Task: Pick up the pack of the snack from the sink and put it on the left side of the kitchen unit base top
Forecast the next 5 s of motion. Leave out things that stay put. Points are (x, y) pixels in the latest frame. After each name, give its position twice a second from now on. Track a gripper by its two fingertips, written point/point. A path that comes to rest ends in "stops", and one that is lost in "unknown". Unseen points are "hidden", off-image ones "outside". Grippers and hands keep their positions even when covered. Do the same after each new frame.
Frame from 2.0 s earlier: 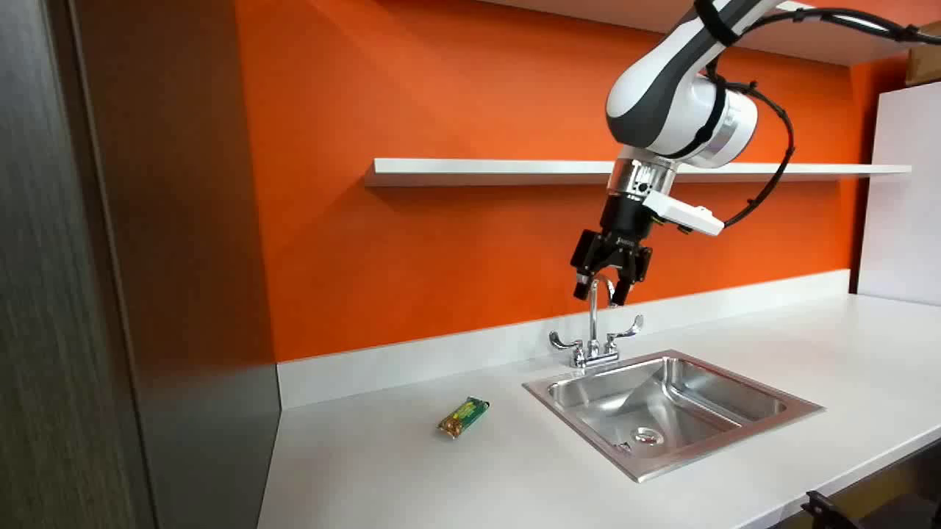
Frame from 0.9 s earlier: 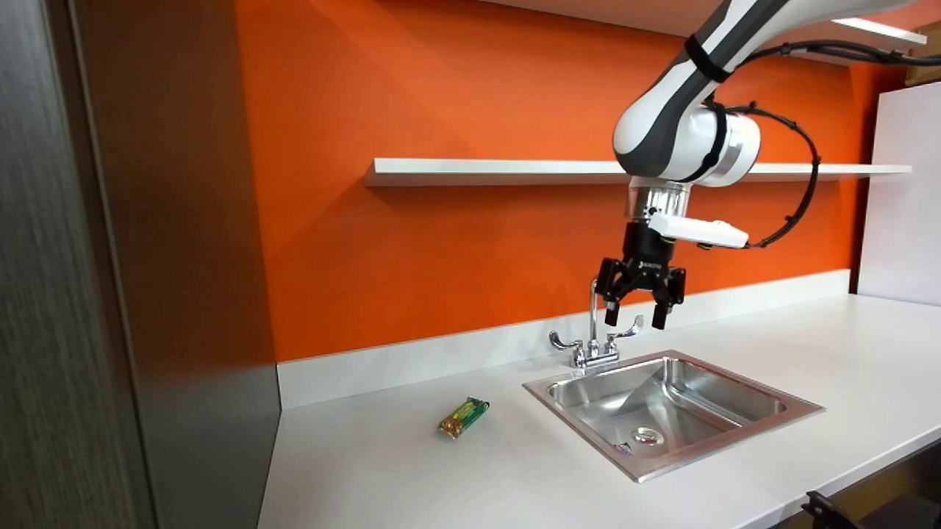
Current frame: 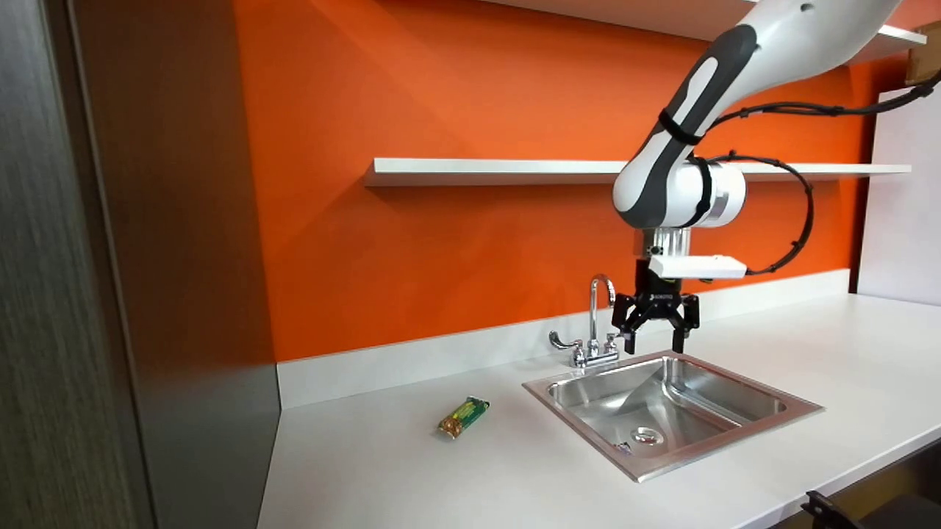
gripper: (675, 351)/(632, 353) (672, 374)/(631, 379) (669, 395)/(629, 401) (665, 413)/(625, 420) (660, 430)/(620, 437) (659, 441)/(618, 448) (659, 441)/(618, 448) (662, 448)/(621, 456) stops

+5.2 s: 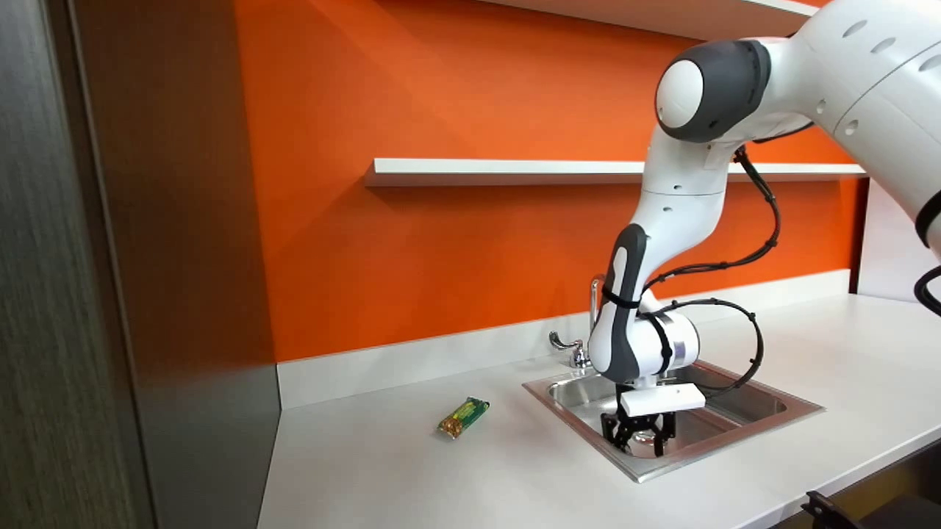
brown Snickers candy bar: (638, 460) (641, 460) (640, 460) (628, 449) (618, 435) (611, 420) (597, 410) (568, 419) (550, 430) (547, 444) (553, 451)
gripper: (657, 456)/(624, 463) (645, 465)/(635, 467) (641, 463)/(633, 465) (629, 455)/(622, 457) (616, 436)/(608, 438) (610, 417)/(603, 419) (597, 401)/(590, 404) (568, 409)/(562, 413) (546, 431)/(541, 436) (546, 443)/(541, 449) (553, 439)/(539, 456)

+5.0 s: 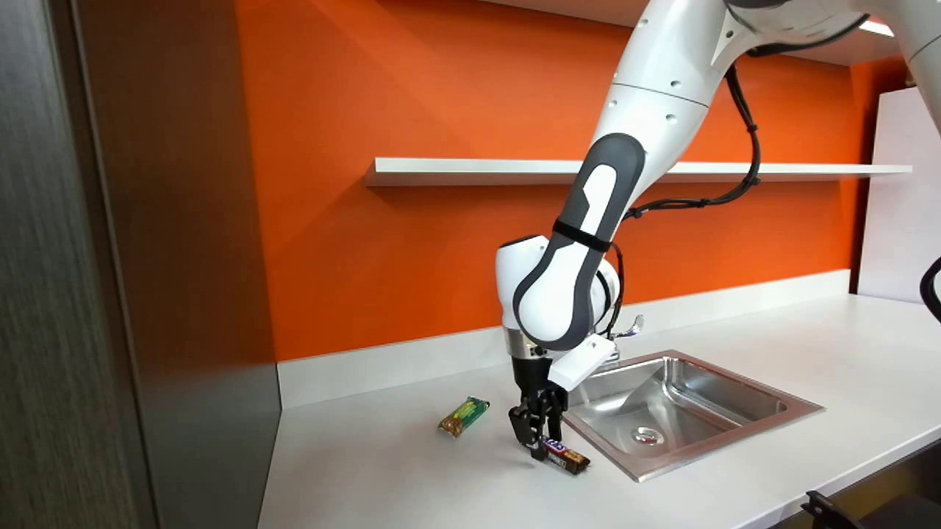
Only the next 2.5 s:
gripper: (553, 439)/(539, 456) (557, 422)/(532, 449) (570, 403)/(539, 424) (594, 404)/(555, 417) (604, 415)/(559, 421) (620, 425)/(576, 433)

